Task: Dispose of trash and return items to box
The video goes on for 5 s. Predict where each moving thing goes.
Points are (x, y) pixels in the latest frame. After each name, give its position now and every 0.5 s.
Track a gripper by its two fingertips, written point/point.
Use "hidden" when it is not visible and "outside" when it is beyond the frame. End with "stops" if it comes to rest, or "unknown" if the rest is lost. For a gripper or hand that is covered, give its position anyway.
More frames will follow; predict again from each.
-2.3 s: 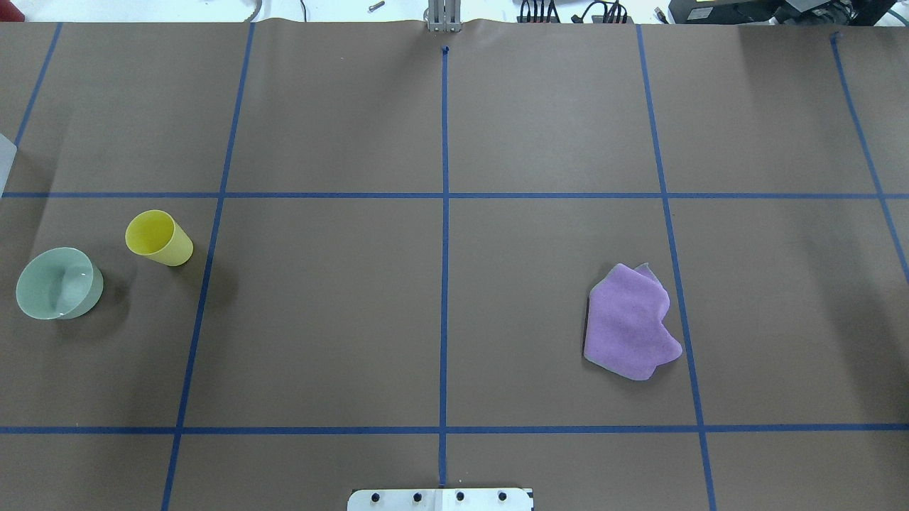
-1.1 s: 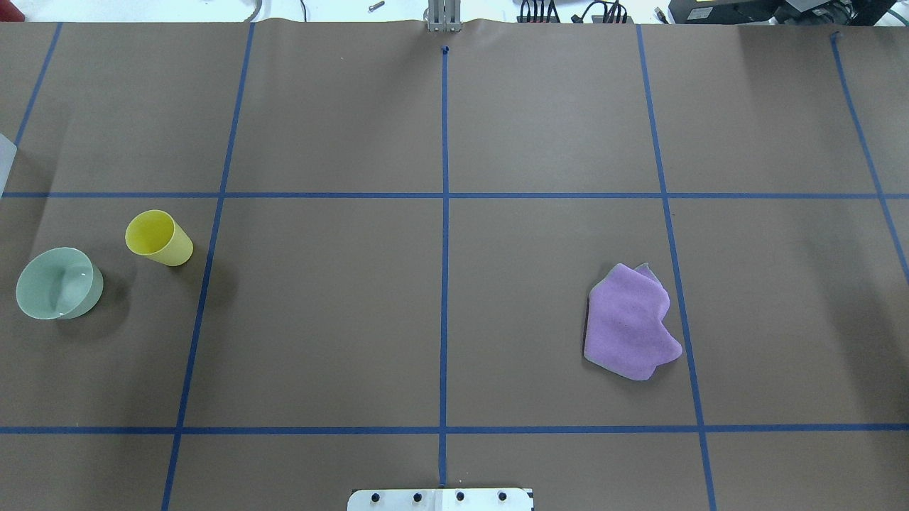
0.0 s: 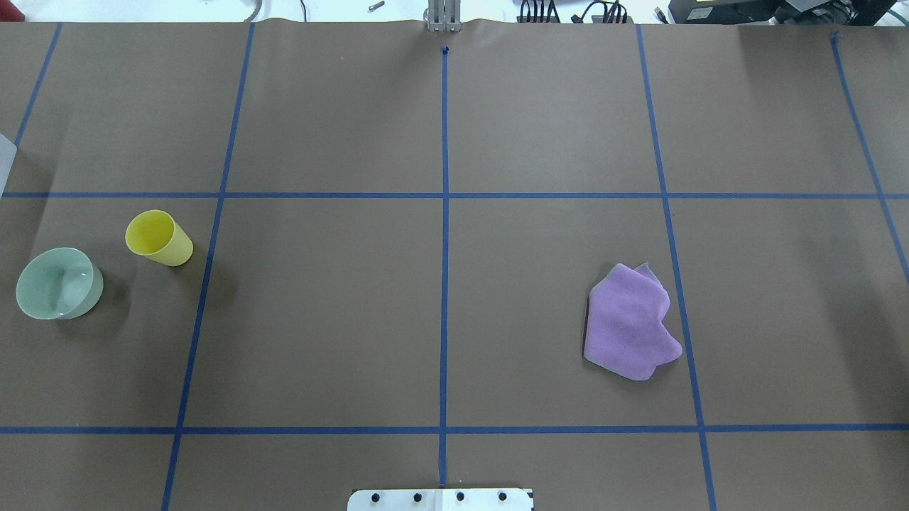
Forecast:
pale green bowl: (60, 282) (60, 282) (60, 282) (60, 282) (60, 283) (22, 249) hidden hidden hidden hidden hidden
left gripper: outside (31, 236)/(28, 246) (52, 254)/(49, 264) (47, 264)/(43, 273) (36, 273)/(32, 281) outside outside outside outside outside outside

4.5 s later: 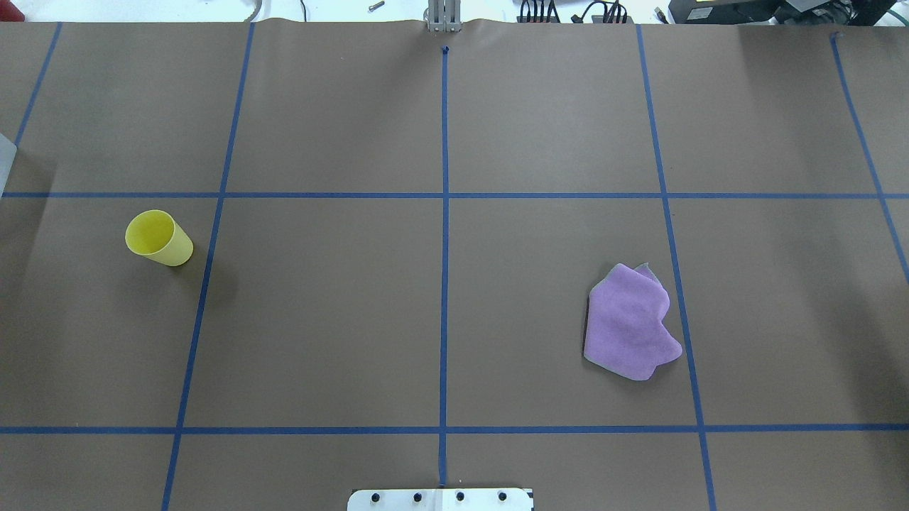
purple cloth: (629, 322) (629, 322) (629, 322) (629, 322) (629, 322) (636, 323) (655, 322) (784, 293) (905, 265) hidden hidden
left gripper: outside outside outside outside outside outside outside outside (132, 184)/(91, 191) (143, 206)/(108, 210) (143, 220)/(116, 223)
right gripper: outside outside (837, 217)/(893, 223) (728, 242)/(783, 254) (649, 277)/(699, 292) (641, 297)/(675, 309) (663, 297)/(669, 307) outside outside outside outside

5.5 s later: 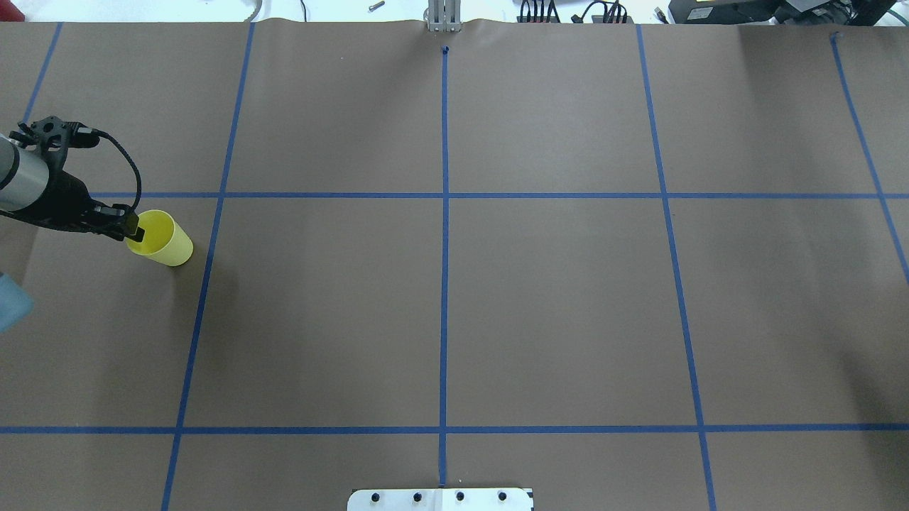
yellow cup: (159, 237) (166, 235) (172, 233) (144, 208) (36, 163) hidden hidden hidden hidden hidden hidden
left gripper: (142, 236)/(125, 237) (146, 232)/(131, 233) (149, 228)/(136, 228) (138, 212)/(125, 212) outside outside outside outside outside outside outside

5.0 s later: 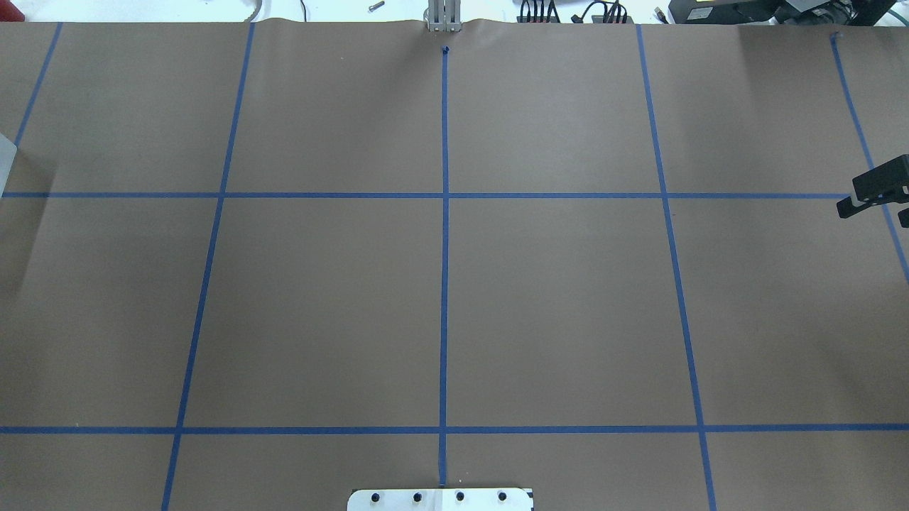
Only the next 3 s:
right gripper: (839, 212)/(900, 220) (859, 213)/(908, 221) outside outside outside outside outside

